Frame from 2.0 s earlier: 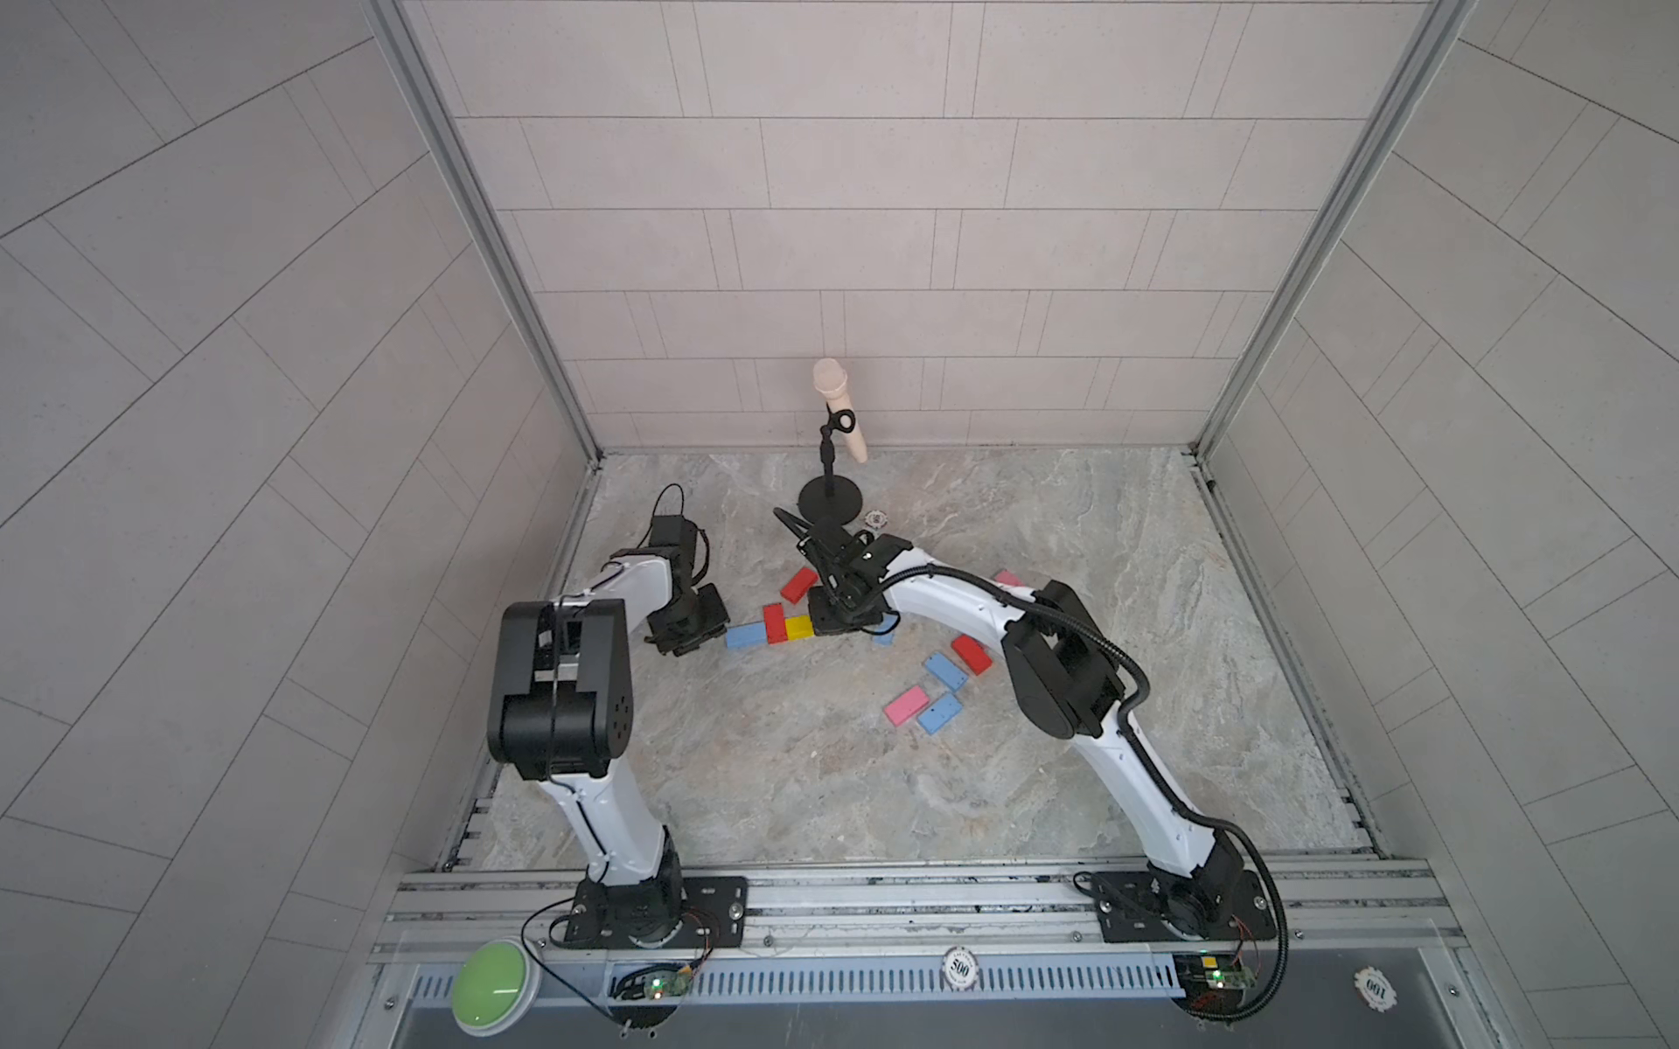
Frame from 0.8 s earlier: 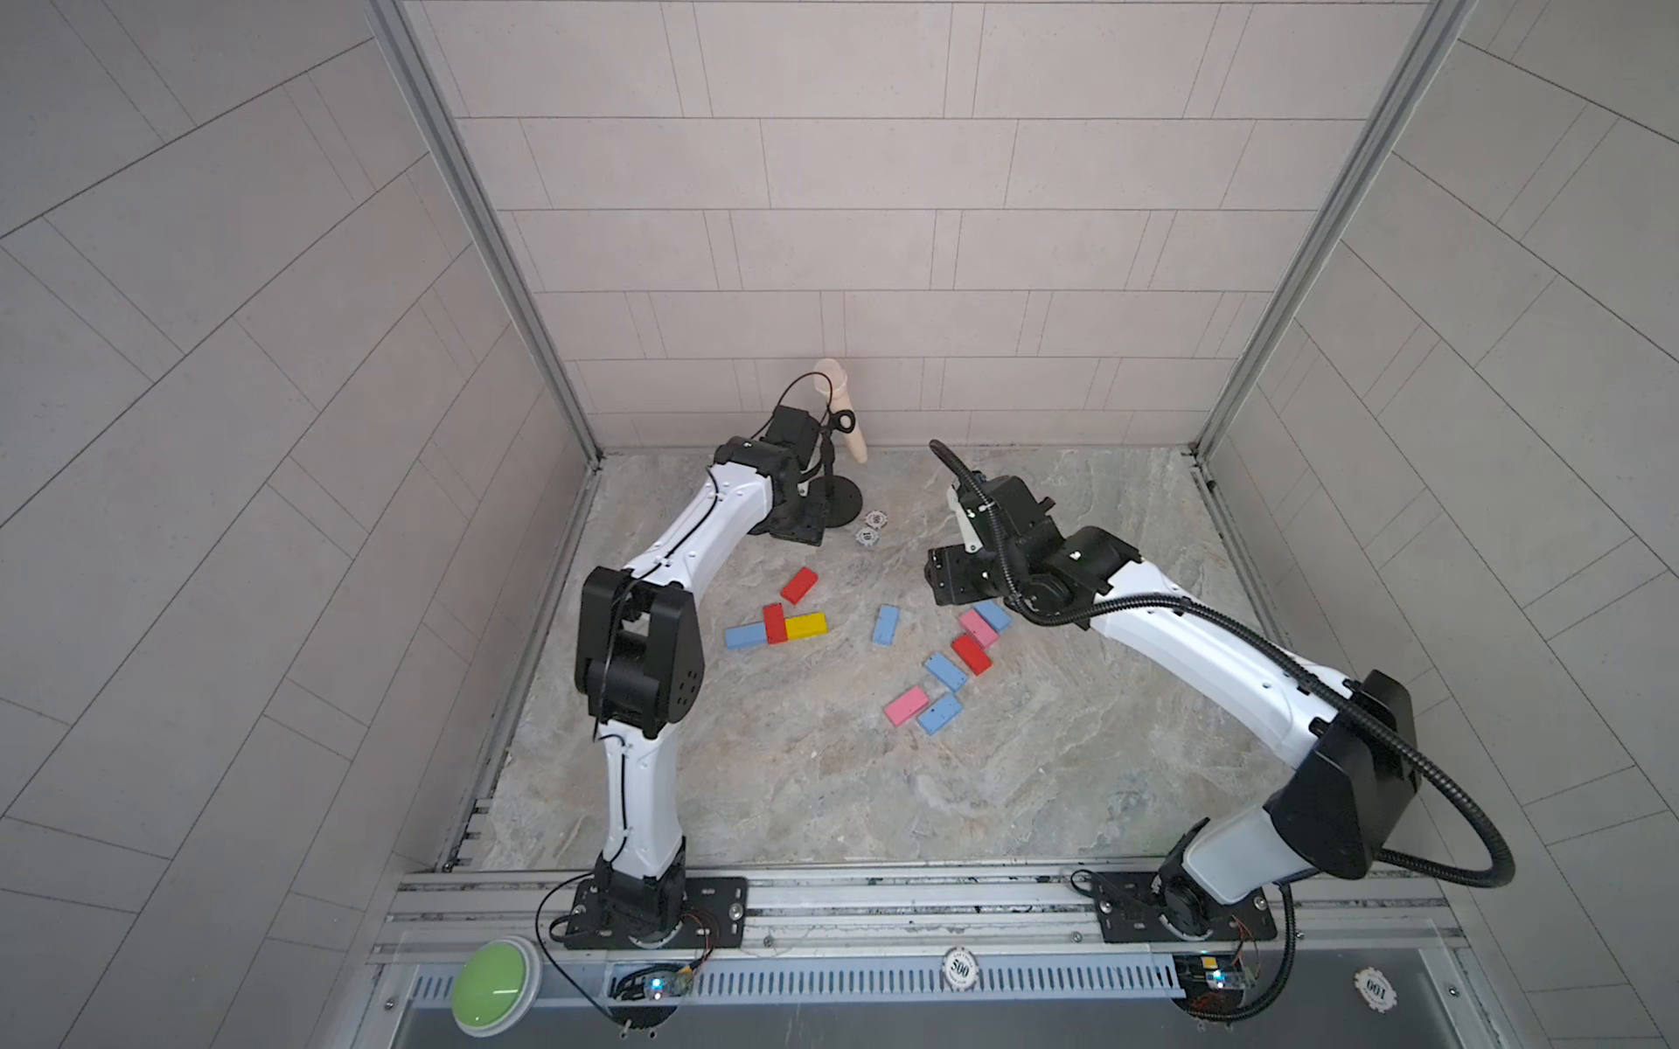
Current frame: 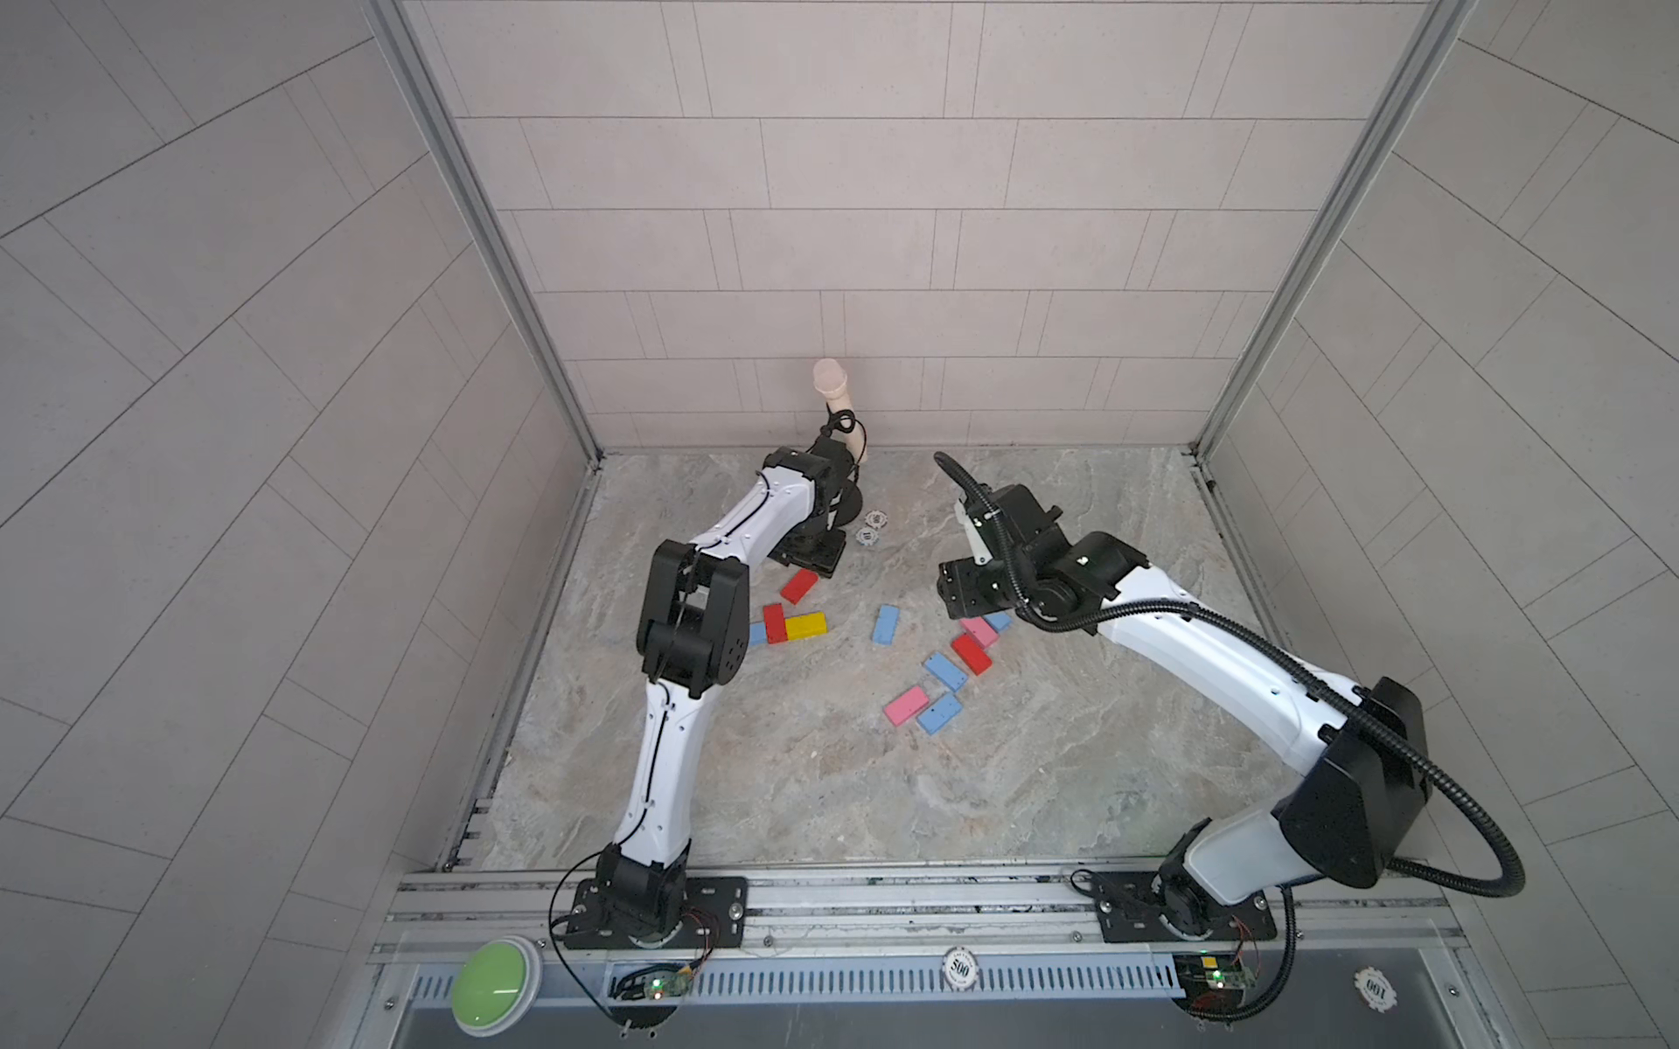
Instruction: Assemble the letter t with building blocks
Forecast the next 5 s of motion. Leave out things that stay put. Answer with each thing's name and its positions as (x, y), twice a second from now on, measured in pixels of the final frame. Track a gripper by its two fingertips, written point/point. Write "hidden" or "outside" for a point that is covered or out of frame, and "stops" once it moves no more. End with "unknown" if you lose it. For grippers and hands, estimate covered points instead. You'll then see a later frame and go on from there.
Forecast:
red block: (800, 585) (800, 585) (795, 582) (793, 581) (775, 580) (779, 661) stops
left gripper: (792, 564)/(829, 580) (787, 572)/(821, 587) (782, 574)/(811, 585) (780, 574)/(809, 577) (762, 580)/(790, 575) (766, 663)/(792, 656) stops

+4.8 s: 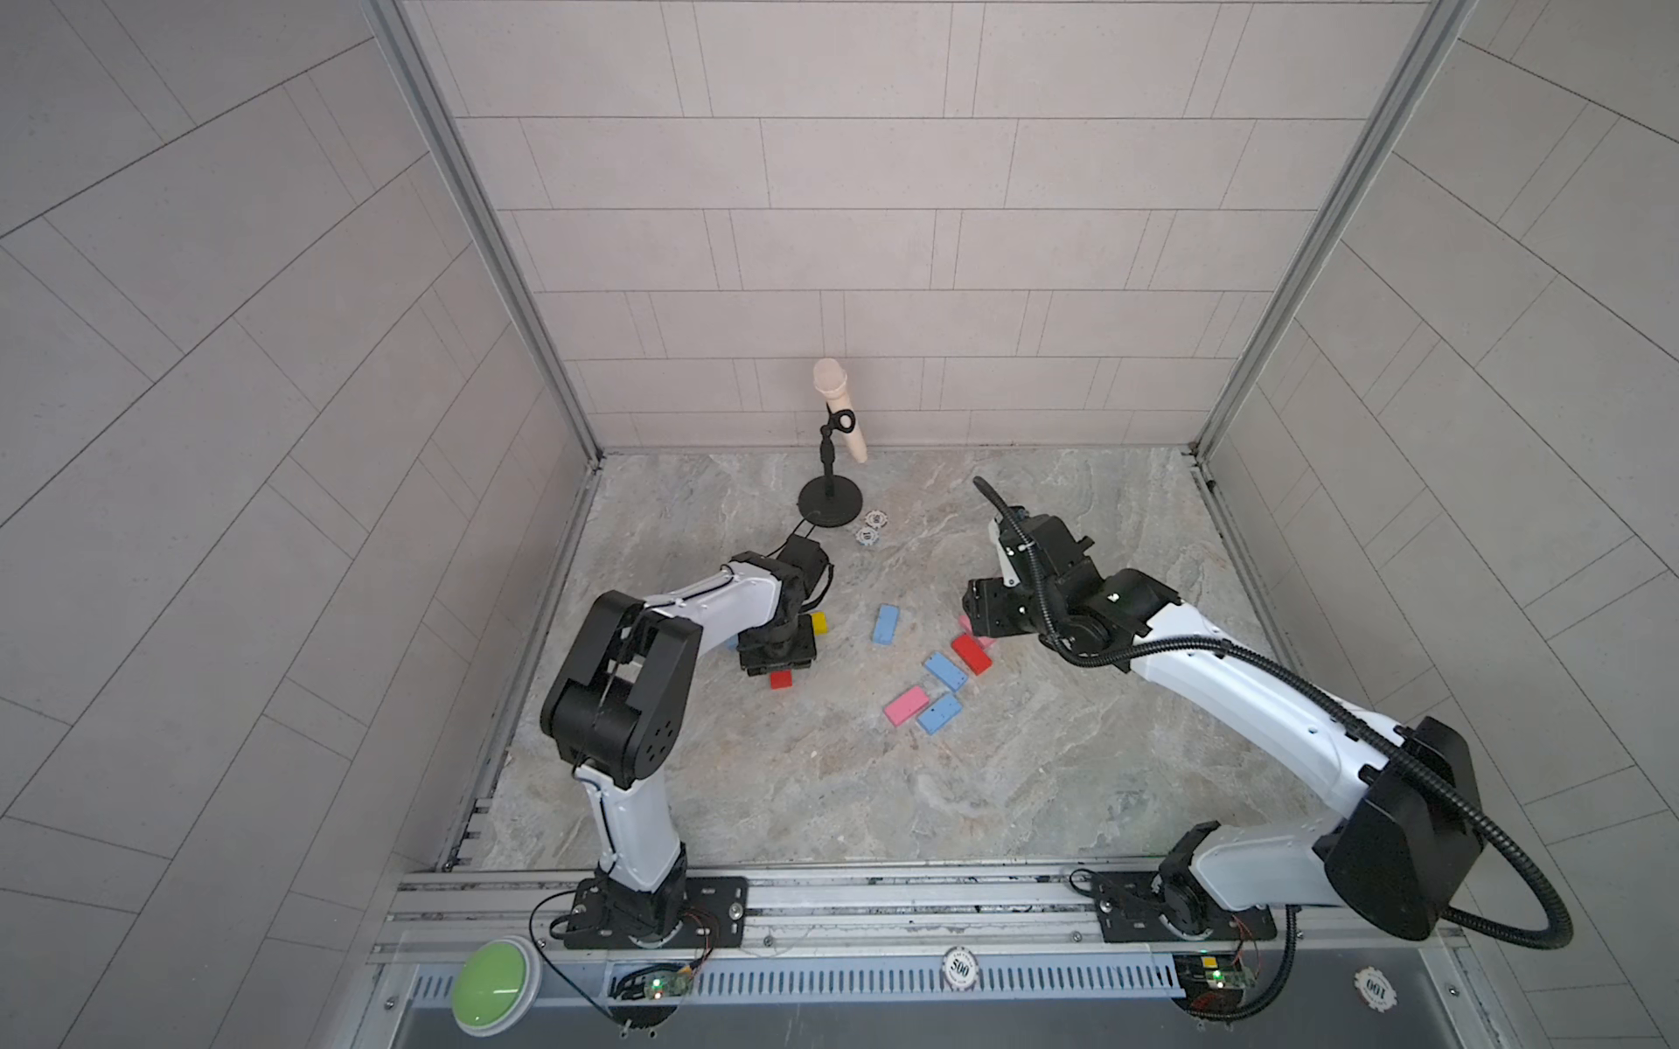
left gripper: (766, 663)/(795, 661) (766, 663)/(795, 661) (766, 662)/(795, 660) (766, 661)/(795, 658) (766, 658)/(795, 656) (763, 658)/(798, 656) (766, 639)/(803, 637) (776, 624)/(816, 622) (813, 622)/(853, 625) (851, 620)/(890, 628) (867, 622)/(905, 631)
right gripper: (968, 608)/(976, 635) (968, 608)/(976, 635) (968, 608)/(976, 635) (968, 608)/(976, 635) (968, 608)/(976, 635) (968, 608)/(976, 635) (970, 607)/(976, 635) (973, 606)/(979, 634) (986, 605)/(992, 633) (999, 604)/(1005, 632) (1005, 603)/(1010, 632)

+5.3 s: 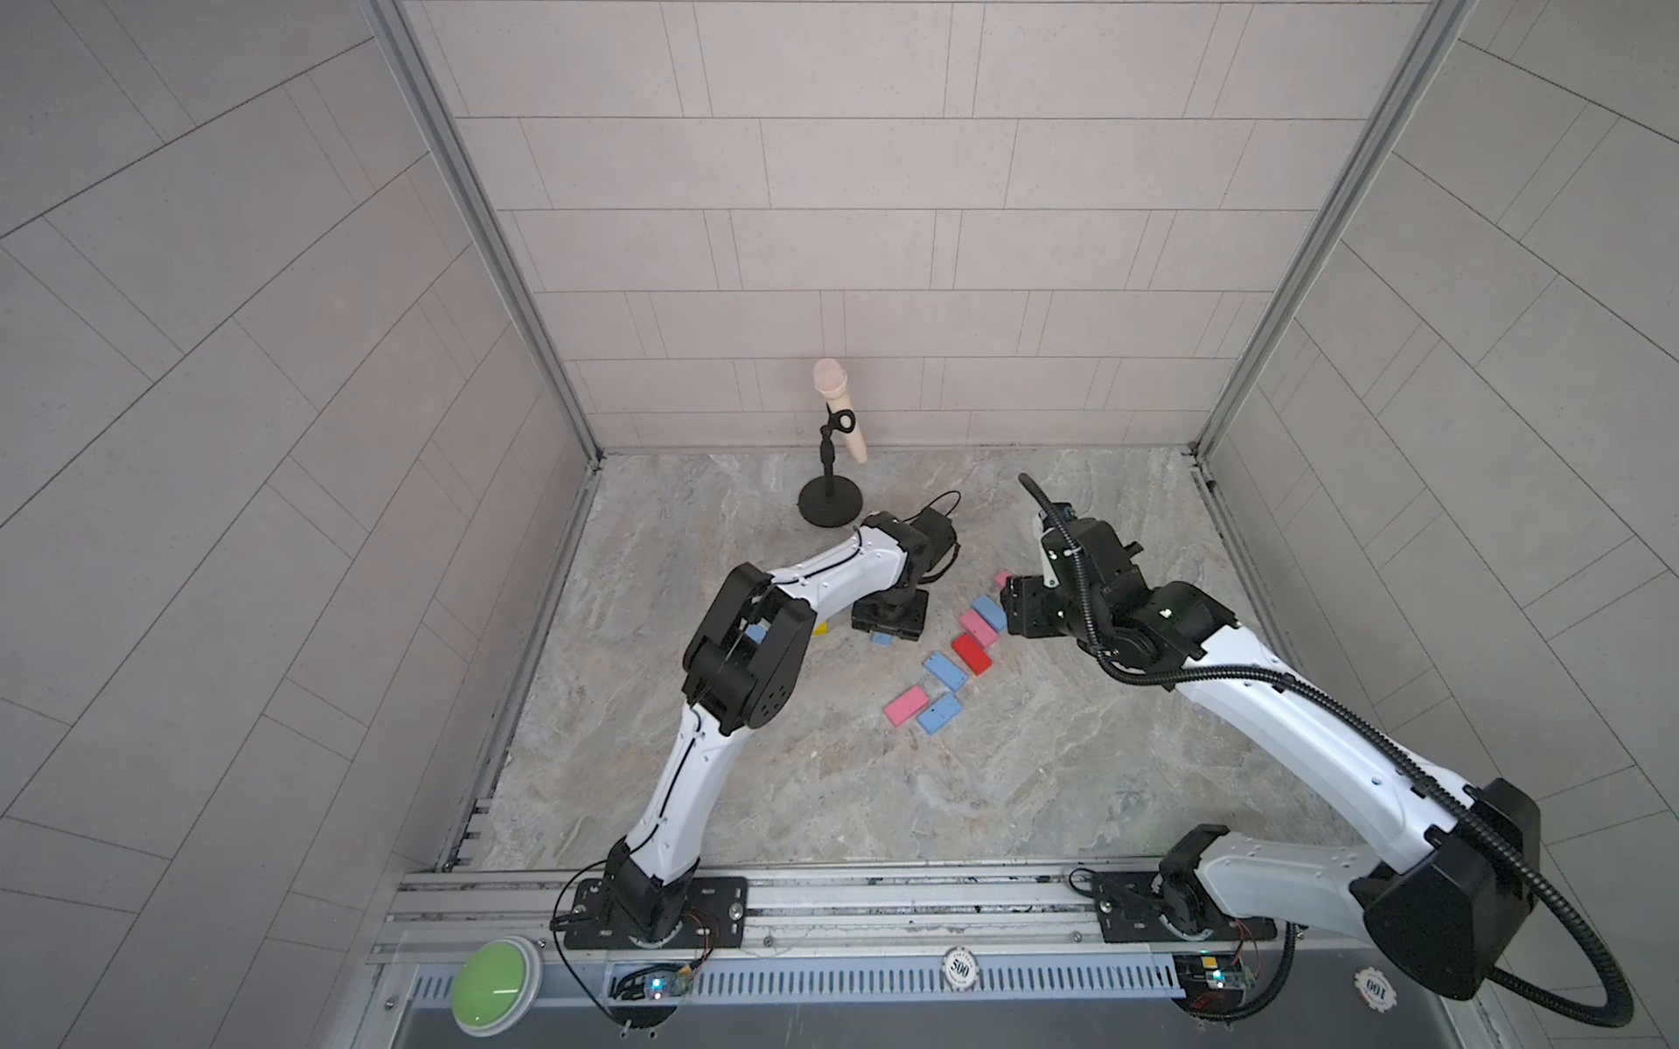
blue block: (884, 627) (886, 625) (886, 623) (874, 629) (836, 680) (811, 709) (795, 716) (784, 720) (782, 717) stops
left gripper: (868, 624)/(905, 632) (871, 621)/(904, 628) (873, 618)/(901, 623) (861, 627)/(889, 628) (822, 680)/(849, 675) (796, 709)/(824, 703) (781, 716)/(810, 711) (770, 720)/(799, 715) (769, 717)/(798, 712) stops

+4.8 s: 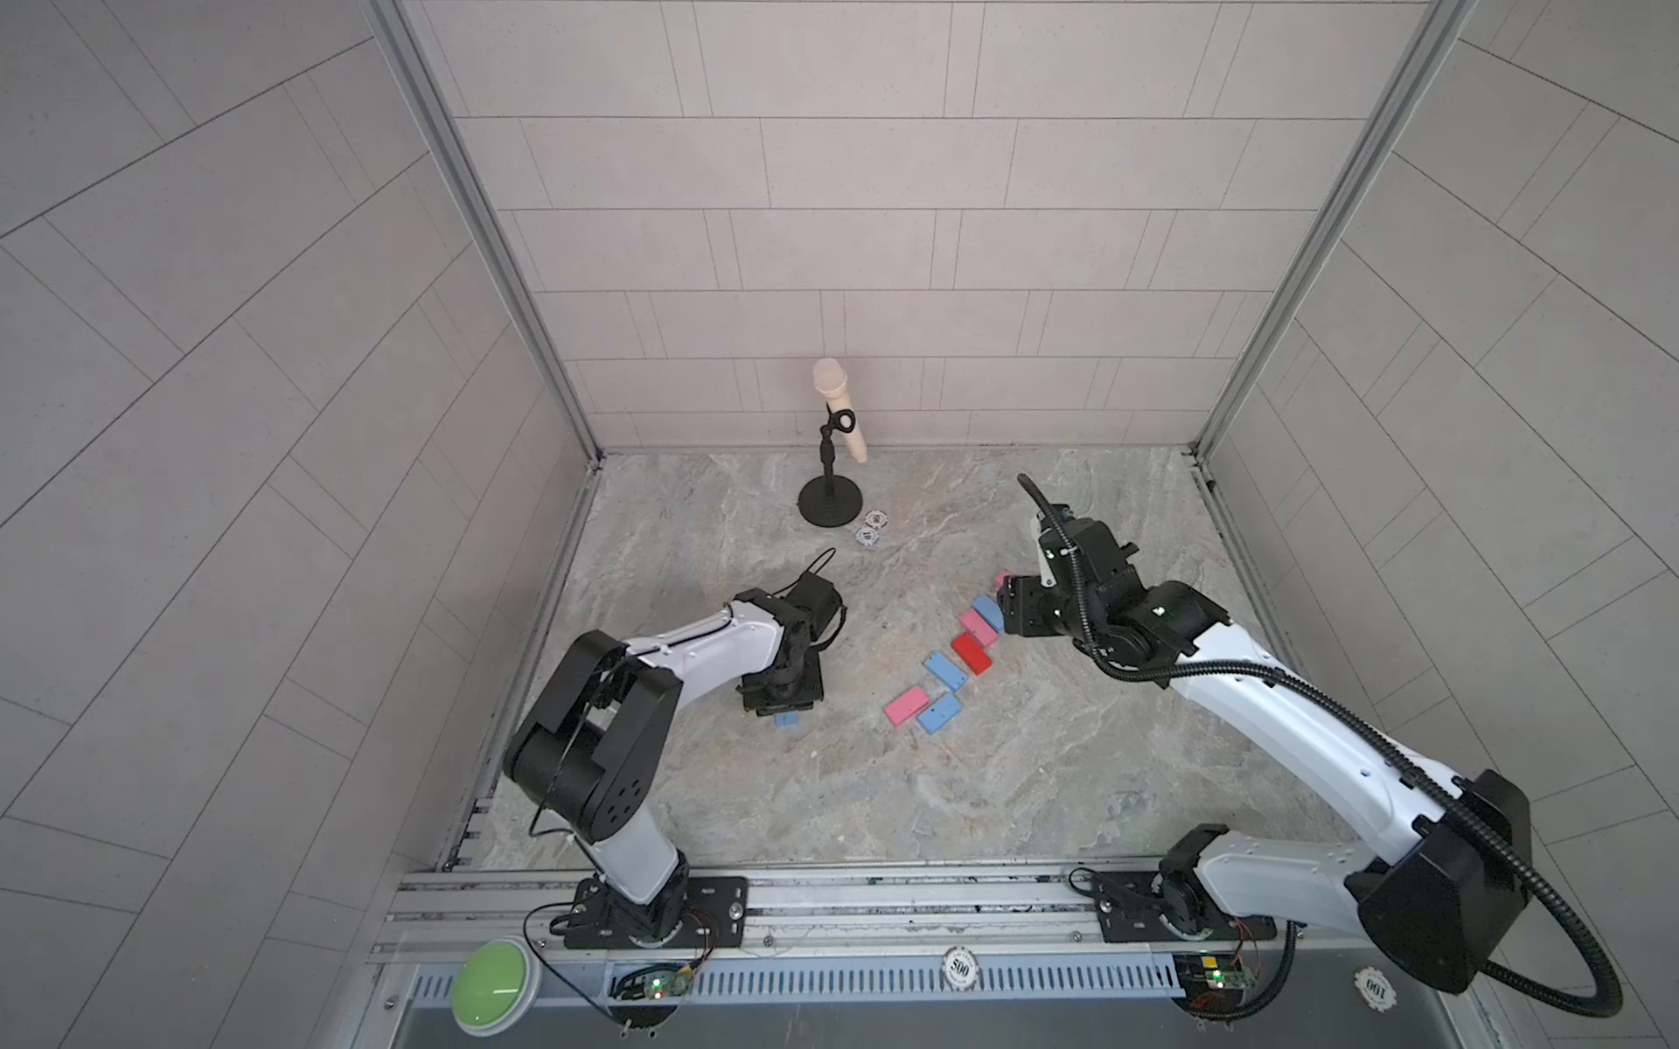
left gripper: (771, 705)/(800, 700) (770, 702)/(799, 697) (767, 701)/(796, 695) (766, 700)/(795, 695) (768, 696)/(797, 693) (769, 695)/(798, 692) (766, 695)/(800, 692) (761, 692)/(800, 687) (771, 590)/(805, 580) (739, 618)/(774, 610) (717, 639)/(750, 631)
right gripper: (1002, 603)/(1007, 632) (1002, 603)/(1007, 632) (1002, 603)/(1005, 632) (1002, 603)/(1005, 632) (1002, 607)/(1005, 636) (1004, 611)/(1007, 639) (1005, 611)/(1010, 640) (1007, 614)/(1013, 643) (992, 650)/(1000, 677) (984, 639)/(970, 665) (981, 635)/(958, 661)

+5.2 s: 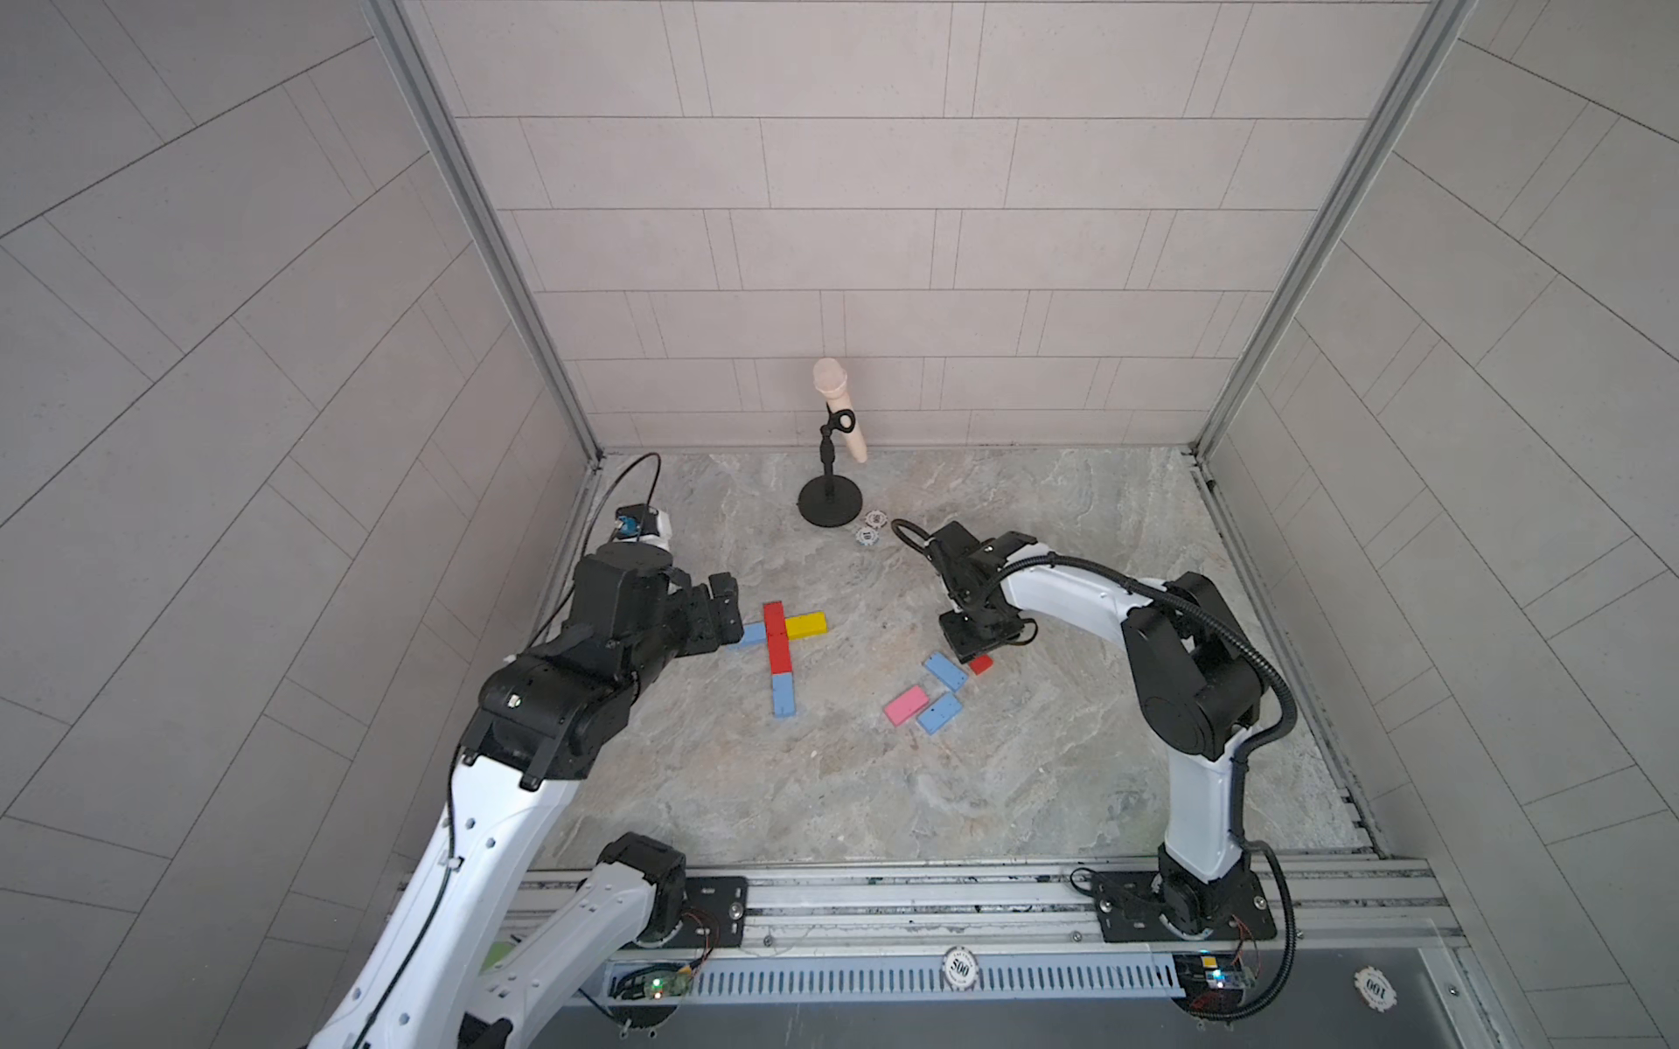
red block: (973, 653) (976, 653) (965, 658) (968, 658) (968, 658) (971, 658) (971, 658) (976, 637) (910, 674) (864, 694) (841, 704)
left gripper: (711, 645)/(742, 637) (711, 645)/(742, 637) (714, 643)/(745, 635) (714, 643)/(745, 635) (716, 648)/(748, 640) (716, 648)/(748, 640) (716, 648)/(748, 640) (708, 671)/(737, 658) (708, 716)/(732, 698) (708, 738)/(732, 717) (706, 748)/(730, 725)
right gripper: (981, 635)/(958, 661) (981, 637)/(960, 661) (973, 645)/(952, 666) (976, 643)/(955, 663) (976, 643)/(955, 663) (979, 643)/(958, 663) (979, 643)/(958, 663) (984, 624)/(963, 645) (916, 661)/(902, 684) (863, 681)/(865, 706) (838, 691)/(843, 717)

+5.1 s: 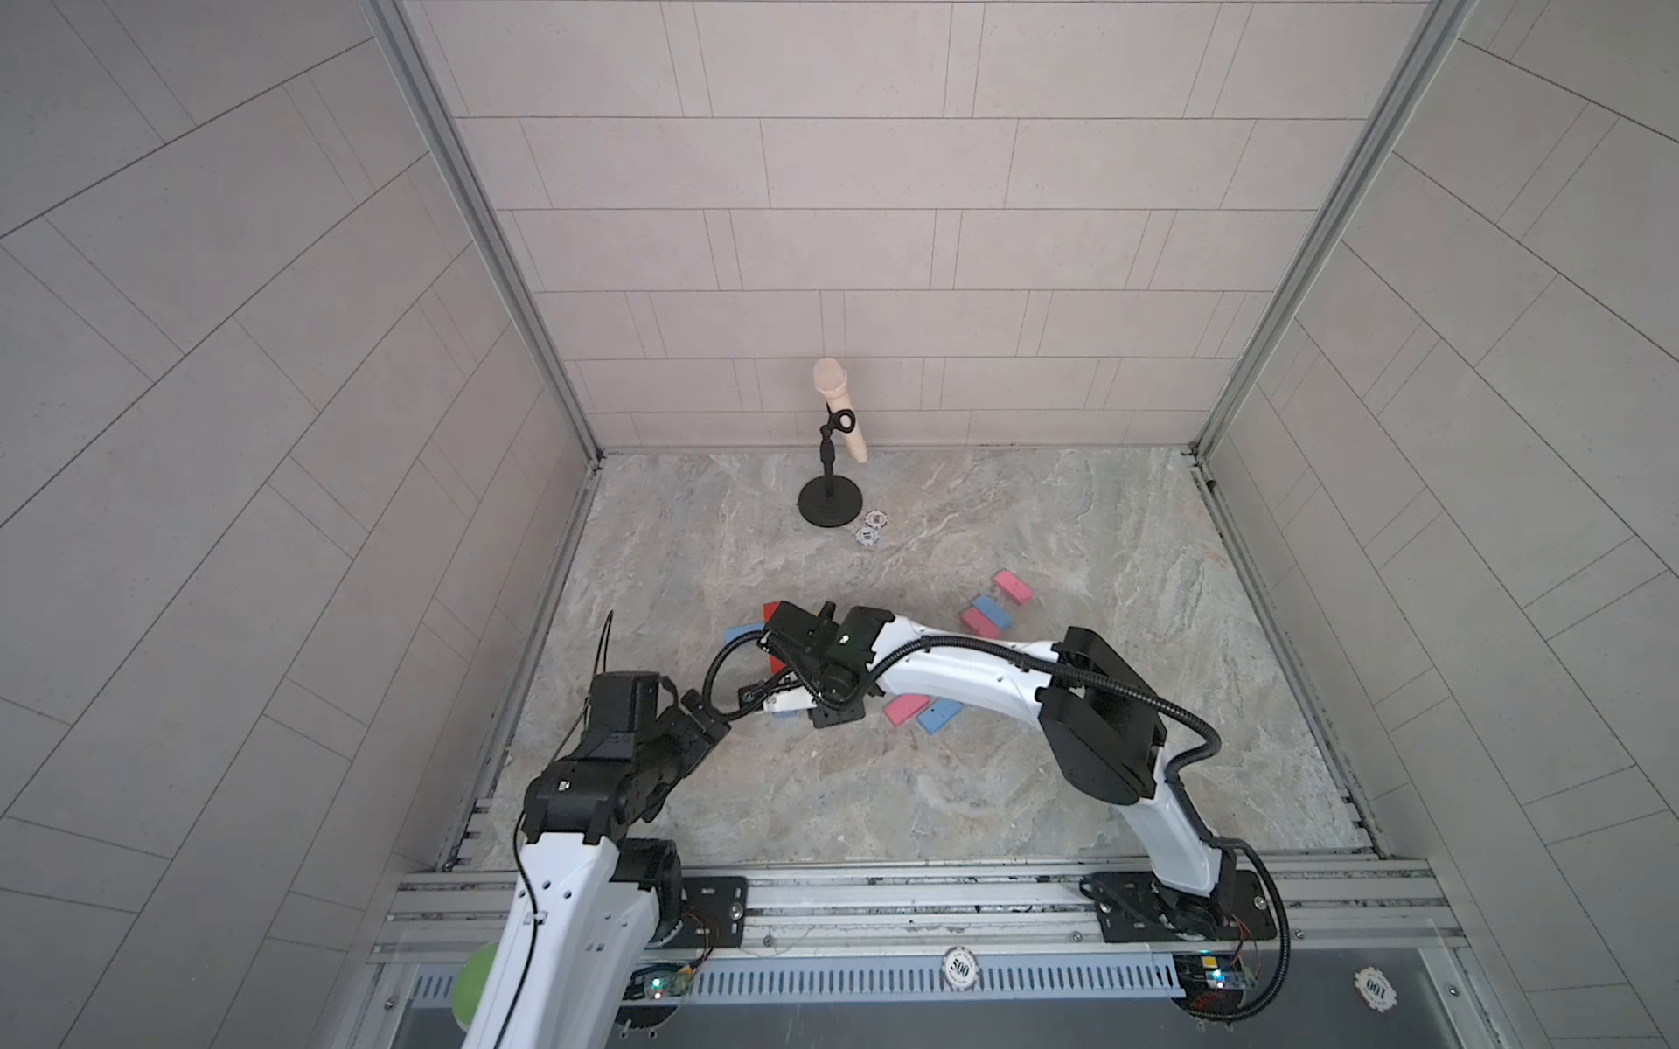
left gripper: (706, 750)/(729, 726) (706, 750)/(729, 726) (708, 750)/(731, 726) (709, 742)/(730, 721) (710, 732)/(728, 714) (713, 723)/(728, 708) (729, 717)/(739, 706) (747, 713)/(756, 704) (756, 712)/(764, 704) stops
right gripper: (834, 692)/(839, 719) (827, 690)/(832, 716) (826, 686)/(832, 714) (837, 675)/(837, 704) (850, 663)/(844, 692) (864, 652)/(858, 681) (871, 661)/(880, 682) (859, 682)/(866, 694) (847, 687)/(852, 699) stops

